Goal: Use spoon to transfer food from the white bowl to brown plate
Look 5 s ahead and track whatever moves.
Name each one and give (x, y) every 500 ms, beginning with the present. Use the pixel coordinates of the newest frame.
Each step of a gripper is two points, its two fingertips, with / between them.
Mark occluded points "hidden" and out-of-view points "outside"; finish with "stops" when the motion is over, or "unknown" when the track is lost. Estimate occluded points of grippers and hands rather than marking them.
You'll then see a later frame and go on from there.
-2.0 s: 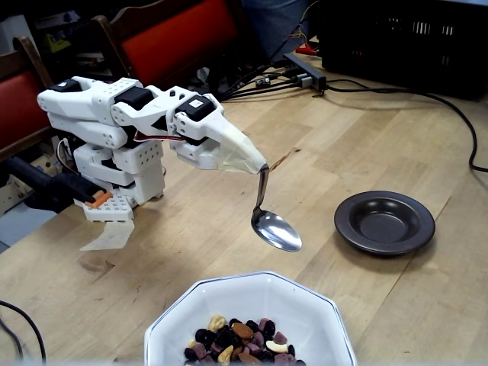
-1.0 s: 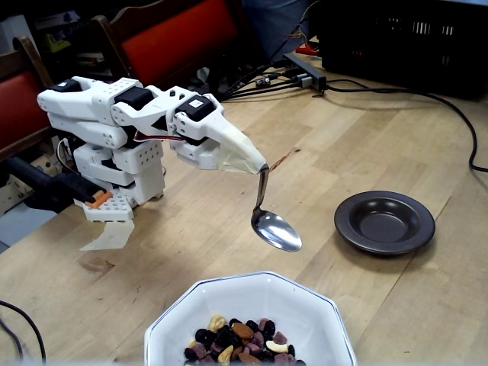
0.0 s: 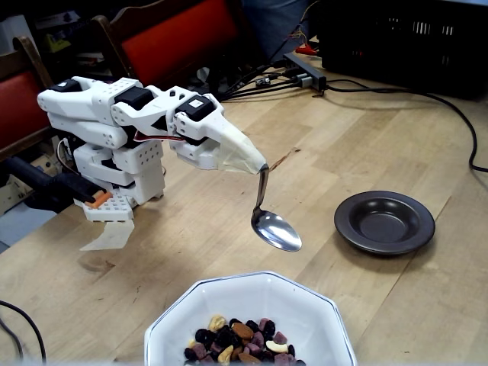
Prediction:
metal spoon: (271, 219) (271, 219) (271, 219) (271, 219) (271, 219) (273, 208) (276, 180) (297, 167) (317, 157) (307, 196) (293, 209)
white taped gripper: (265, 162)/(258, 172) (265, 162)/(258, 172) (265, 162)/(258, 172) (265, 162)/(258, 172) (265, 162)/(258, 172) (265, 150)/(258, 160) (264, 119)/(257, 130) (289, 101)/(281, 113) (303, 90)/(296, 102) (301, 129)/(294, 141) (291, 141)/(282, 153)

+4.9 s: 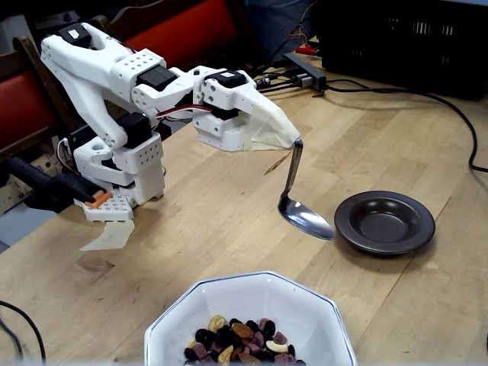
metal spoon: (301, 204) (258, 232) (236, 245) (222, 252) (190, 265) (184, 268) (228, 279) (229, 294) (240, 300) (233, 302) (213, 314)
white taped gripper: (299, 136)/(291, 148) (258, 161)/(249, 172) (236, 173)/(225, 183) (219, 180)/(209, 190) (185, 192)/(175, 201) (180, 194)/(169, 204) (233, 211)/(223, 220) (237, 229)/(226, 237) (244, 230)/(233, 240) (244, 226)/(233, 236) (238, 243)/(227, 250)

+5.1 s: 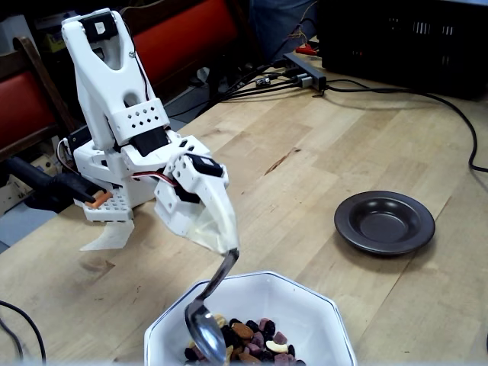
metal spoon: (209, 316) (199, 326) (202, 331) (205, 336) (208, 343) (224, 345) (261, 335) (267, 333) (286, 329) (305, 323) (306, 322)
portion of nuts and dried fruit: (242, 348) (242, 348) (242, 348) (242, 348) (242, 348) (248, 347) (272, 344) (279, 342) (299, 338) (318, 333) (319, 333)
pale cashew: (277, 347) (277, 347) (277, 347) (277, 347) (277, 347) (280, 344) (294, 334) (301, 333) (318, 330) (334, 324) (335, 324)
white taped gripper: (237, 247)/(226, 254) (230, 264)/(218, 269) (235, 272)/(223, 277) (240, 281)/(228, 285) (249, 292)/(236, 296) (264, 295)/(252, 299) (289, 278)/(277, 284) (291, 276)/(280, 283) (304, 272)/(294, 280) (318, 265)/(308, 274) (318, 264)/(308, 274)

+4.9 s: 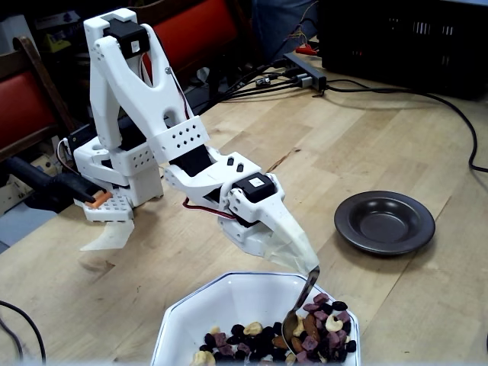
metal spoon: (305, 323) (311, 322) (311, 322) (326, 307) (336, 296) (340, 286) (334, 264) (328, 241) (346, 208) (374, 174) (383, 150)
white octagonal bowl: (258, 328) (265, 328) (266, 328) (272, 327) stops
portion of nuts and dried fruit: (318, 333) (322, 331) (322, 331) (337, 317) (347, 307) (350, 298) (345, 276) (339, 253) (357, 220) (385, 184) (394, 159)
pale cashew: (334, 324) (339, 322) (340, 321) (363, 309) (392, 308) (414, 319) stops
white taped gripper: (318, 265)/(308, 274) (317, 264)/(307, 274) (316, 264)/(307, 274) (324, 246)/(315, 256) (328, 233)/(320, 244) (329, 222)/(321, 233) (325, 199)/(316, 210) (318, 174)/(310, 185) (334, 143)/(326, 155) (362, 114)/(355, 126) (372, 92)/(367, 104)

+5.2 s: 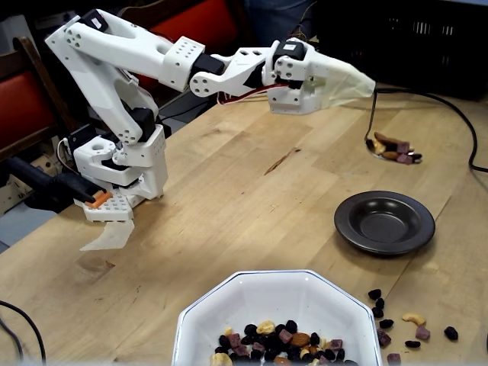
metal spoon: (385, 141) (363, 172) (354, 187) (354, 188) (354, 189) (354, 188) (346, 202) (331, 180) (302, 186) (283, 167) (277, 209)
portion of nuts and dried fruit: (395, 150) (385, 197) (382, 219) (385, 226) stops
white taped gripper: (375, 84)/(370, 95) (360, 118)/(355, 128) (355, 133)/(349, 141) (355, 133)/(349, 141) (355, 133)/(349, 141) (355, 133)/(349, 141) (345, 143)/(339, 152) (319, 120)/(313, 130) (296, 127)/(289, 138) (274, 107)/(267, 118) (275, 152)/(267, 161)

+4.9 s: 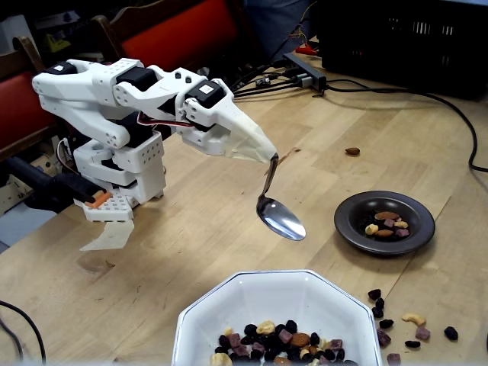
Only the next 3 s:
metal spoon: (278, 209) (276, 207) (280, 202) (286, 191) stops
white taped gripper: (276, 152)/(268, 161) (271, 153)/(264, 162) (271, 146)/(264, 156) (271, 132)/(265, 143) stops

